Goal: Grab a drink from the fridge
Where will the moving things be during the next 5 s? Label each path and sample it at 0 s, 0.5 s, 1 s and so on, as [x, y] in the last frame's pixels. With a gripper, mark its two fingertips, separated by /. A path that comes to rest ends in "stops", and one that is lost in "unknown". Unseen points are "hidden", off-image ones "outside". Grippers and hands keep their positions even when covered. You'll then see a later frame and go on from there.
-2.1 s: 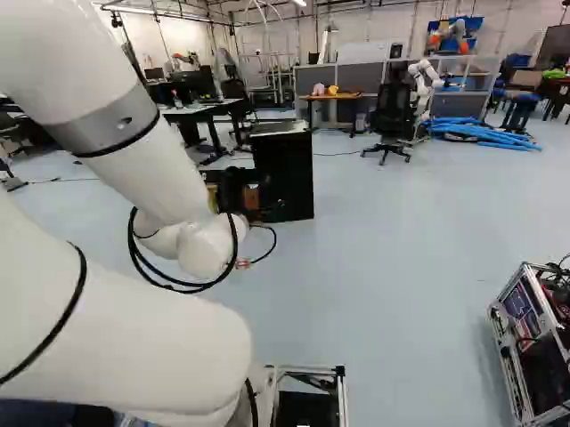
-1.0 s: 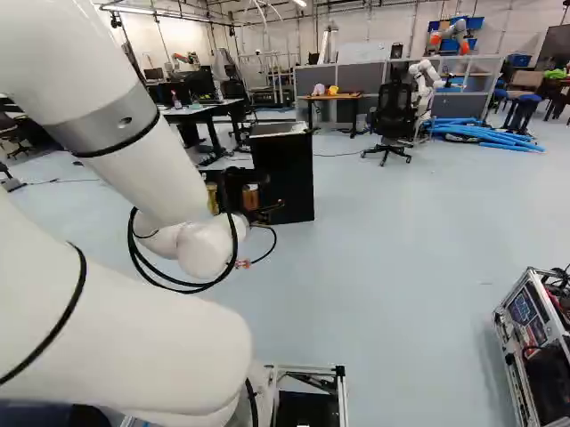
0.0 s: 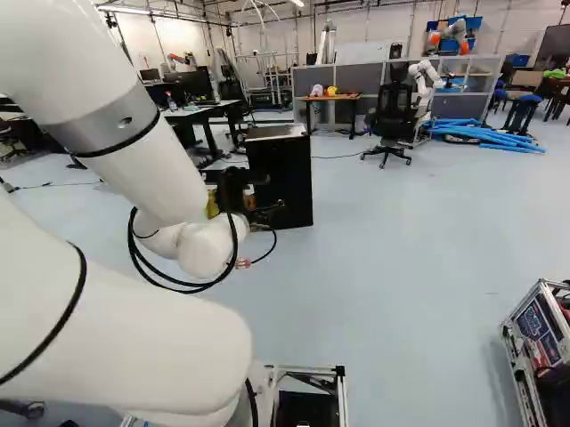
black mini fridge door: [281, 184] [282, 187] [292, 191] [299, 194] [304, 197] [305, 201] [306, 206] [306, 211] [306, 216] [306, 222] [306, 228]

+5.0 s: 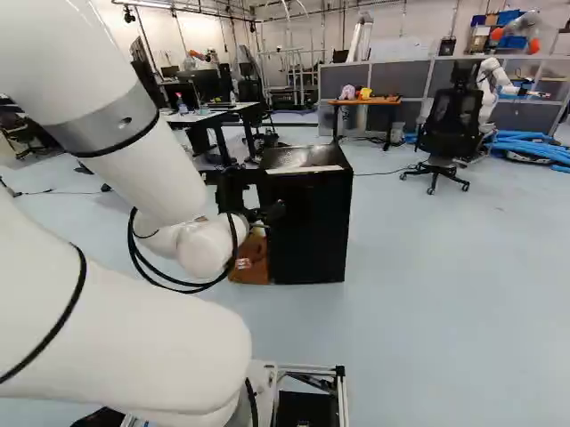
black mini fridge door: [306, 228] [311, 233] [316, 239] [320, 244] stops

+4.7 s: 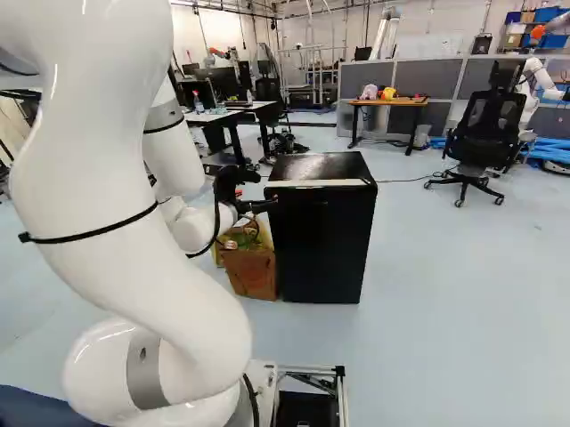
black gripper with orange fingertips: [241, 190]/[277, 197] [241, 190]/[275, 197] [243, 192]/[276, 199] [248, 190]/[278, 199] [251, 188]/[279, 198] [255, 187]/[280, 198] [258, 187]/[283, 199] [259, 188]/[283, 200] [261, 189]/[284, 202] [263, 189]/[285, 204] [265, 189]/[286, 206]

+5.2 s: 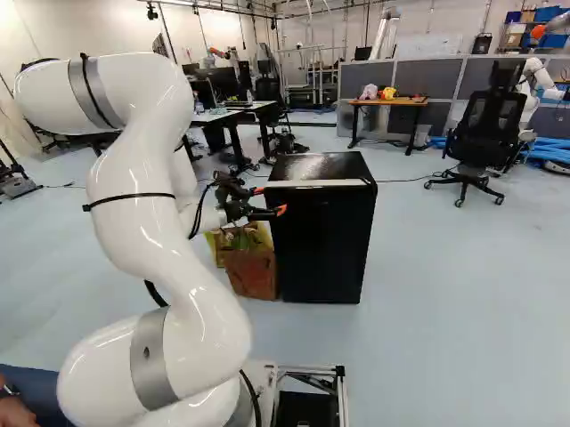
black mini fridge door: [320, 244] [320, 244] [321, 248] [321, 251] [321, 254] [322, 258] [327, 262] [333, 266] [340, 270] [348, 274] [359, 279]
black gripper with orange fingertips: [265, 189]/[287, 206] [267, 190]/[288, 208] [271, 193]/[289, 213] [272, 199]/[289, 220] [269, 207]/[288, 228] [272, 213]/[289, 236] [283, 220]/[296, 248] [300, 229]/[306, 262] [317, 238]/[316, 276] [337, 246]/[325, 288] [358, 253]/[337, 295]

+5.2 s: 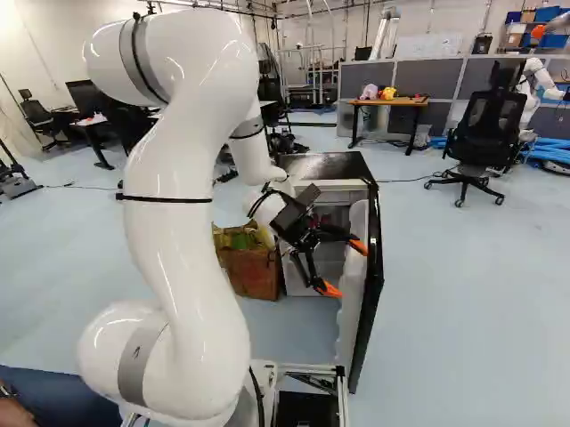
black mini fridge door: [364, 281] [380, 284] [394, 285] [401, 284] [406, 284] stops
black gripper with orange fingertips: [367, 254]/[342, 296] [391, 255]/[360, 295] [414, 257]/[378, 293] [426, 253]/[393, 291] [435, 248]/[407, 290] [432, 238]/[423, 283] [417, 226]/[425, 271] [389, 219]/[409, 258] [358, 216]/[386, 246] [328, 213]/[363, 236] [303, 217]/[340, 232]

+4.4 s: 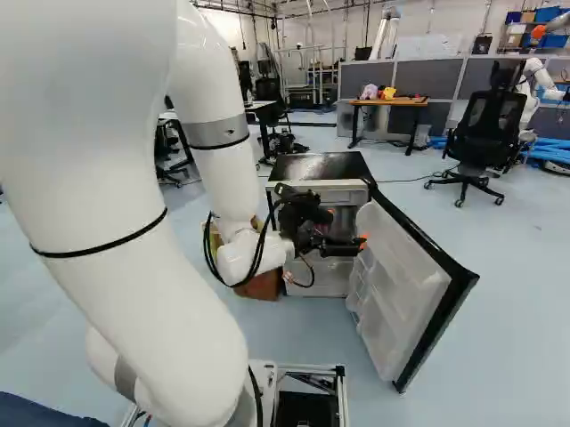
black gripper with orange fingertips: [333, 213]/[367, 237] [308, 217]/[345, 233] [291, 219]/[329, 231] [285, 221]/[322, 232] [282, 222]/[319, 233] [291, 221]/[327, 230] [297, 220]/[329, 228] [302, 220]/[331, 228] [308, 219]/[334, 228] [313, 219]/[338, 226] [315, 219]/[339, 225]

